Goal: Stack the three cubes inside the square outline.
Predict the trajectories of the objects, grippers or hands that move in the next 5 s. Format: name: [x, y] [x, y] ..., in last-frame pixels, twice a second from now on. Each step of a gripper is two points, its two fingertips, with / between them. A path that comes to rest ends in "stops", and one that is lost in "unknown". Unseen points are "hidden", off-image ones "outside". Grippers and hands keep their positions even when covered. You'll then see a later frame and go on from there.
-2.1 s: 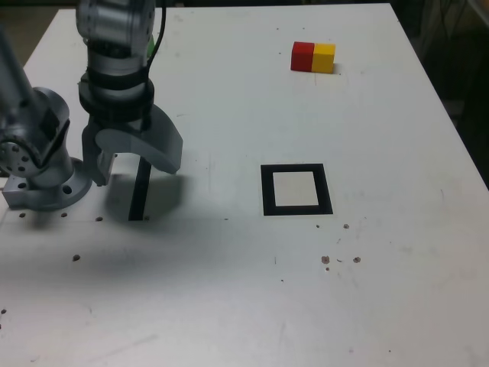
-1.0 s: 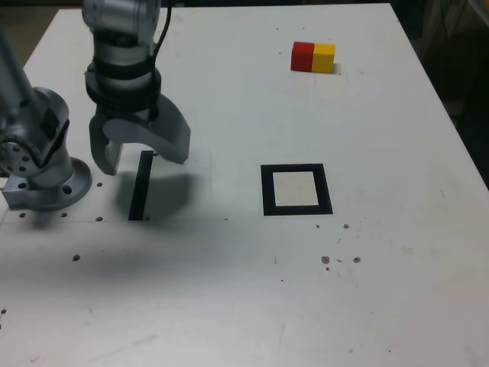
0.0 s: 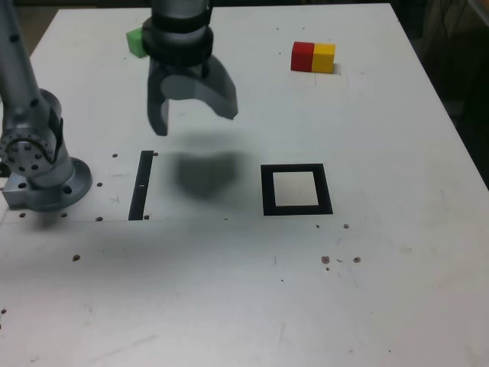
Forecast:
gripper: [231, 129]/[167, 124] [262, 110]/[200, 105] [293, 92]/[235, 87] [311, 80]/[257, 75] [320, 66]/[270, 65] [326, 49]/[279, 53] [329, 46]/[286, 53] [315, 41]/[285, 56] [310, 45]/[286, 60] [306, 46]/[284, 61] [306, 54]/[287, 68]

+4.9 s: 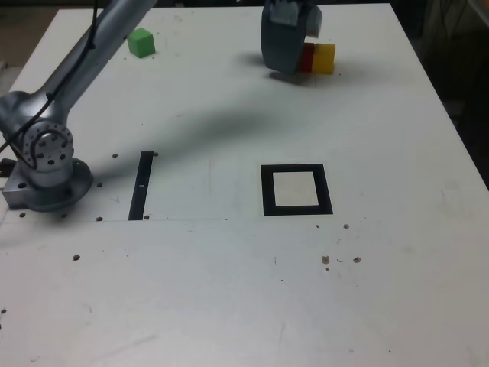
red cube: [303, 57] [301, 58] [296, 58] [293, 56] [292, 55] [289, 61] [289, 73] [287, 93] [282, 118] [286, 142] [290, 166]
gripper: [307, 53]/[287, 67] [302, 61]/[288, 71] [293, 64]/[286, 69] [294, 64]/[286, 69] [290, 57]/[280, 62] [290, 65]/[277, 67] [292, 77]/[275, 78] [292, 97]/[272, 97] [291, 124]/[270, 122] [295, 150]/[272, 148] [299, 175]/[277, 172]

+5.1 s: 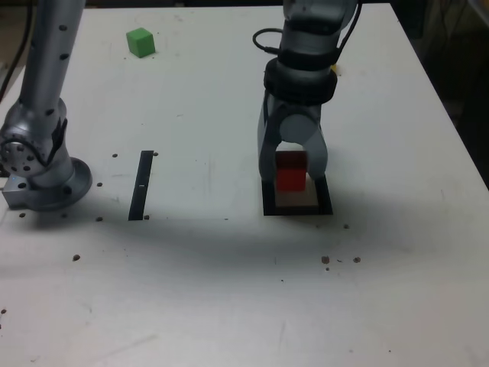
red cube: [290, 171] [291, 180] stops
gripper: [300, 177]/[278, 175] [300, 186]/[279, 184] [336, 191]/[272, 183] [333, 166]/[269, 160] [339, 114]/[280, 113] [342, 87]/[286, 87] [346, 66]/[293, 67] [349, 62]/[298, 61] [357, 58]/[306, 57] [351, 65]/[302, 60] [347, 67]/[308, 64]

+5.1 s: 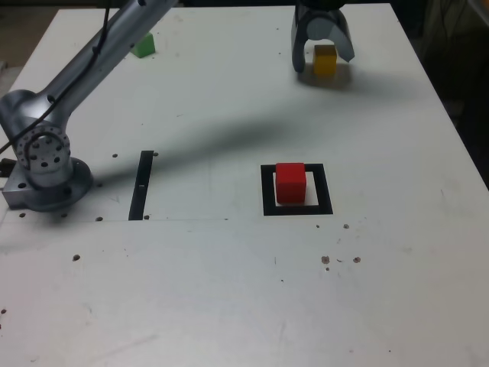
yellow cube: [325, 60] [320, 60] [314, 57] [312, 53] [307, 59] [298, 74] [294, 110] [289, 142] [290, 152] [291, 156] [293, 160]
gripper: [343, 68]/[309, 65] [331, 66]/[311, 64] [326, 67]/[309, 65] [327, 62]/[309, 59] [321, 68]/[301, 65] [313, 86]/[289, 83] [308, 121]/[283, 119] [302, 155]/[276, 153] [306, 169]/[281, 167] [306, 173]/[281, 171] [310, 172]/[285, 171]

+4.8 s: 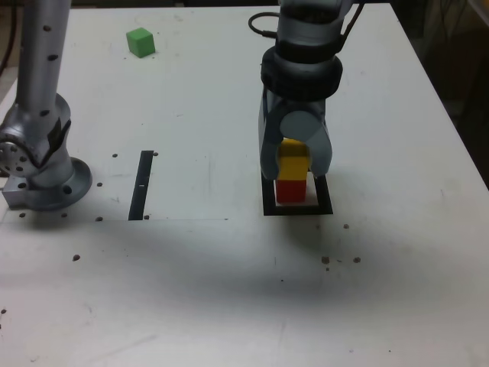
gripper: [307, 172]/[282, 170] [342, 174]/[279, 170] [339, 166]/[270, 163] [310, 103]/[244, 108] [259, 76]/[199, 80] [222, 60]/[168, 64] [206, 44]/[155, 49] [194, 38]/[148, 42] [185, 29]/[142, 32] [173, 25]/[132, 29] [167, 35]/[126, 37]

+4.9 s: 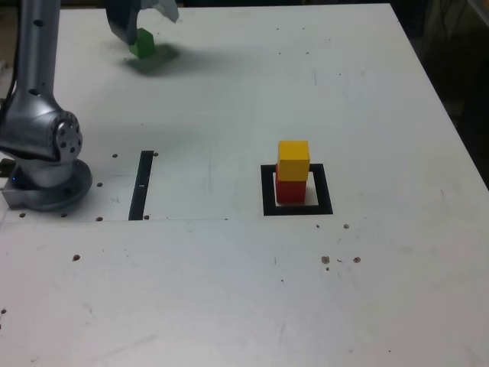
green cube: [141, 43] [141, 43] [141, 43] [142, 43] [143, 43] [149, 41] [169, 34] [199, 42] [224, 58] [248, 74] [271, 91]
gripper: [167, 33]/[127, 35] [163, 41]/[125, 42] [156, 46]/[129, 46] [145, 44]/[132, 45] [148, 46]/[135, 47] [154, 45]/[141, 45] [178, 37]/[163, 37] [207, 47]/[190, 47] [228, 65]/[209, 63] [258, 81]/[237, 78] [280, 101]/[259, 98]

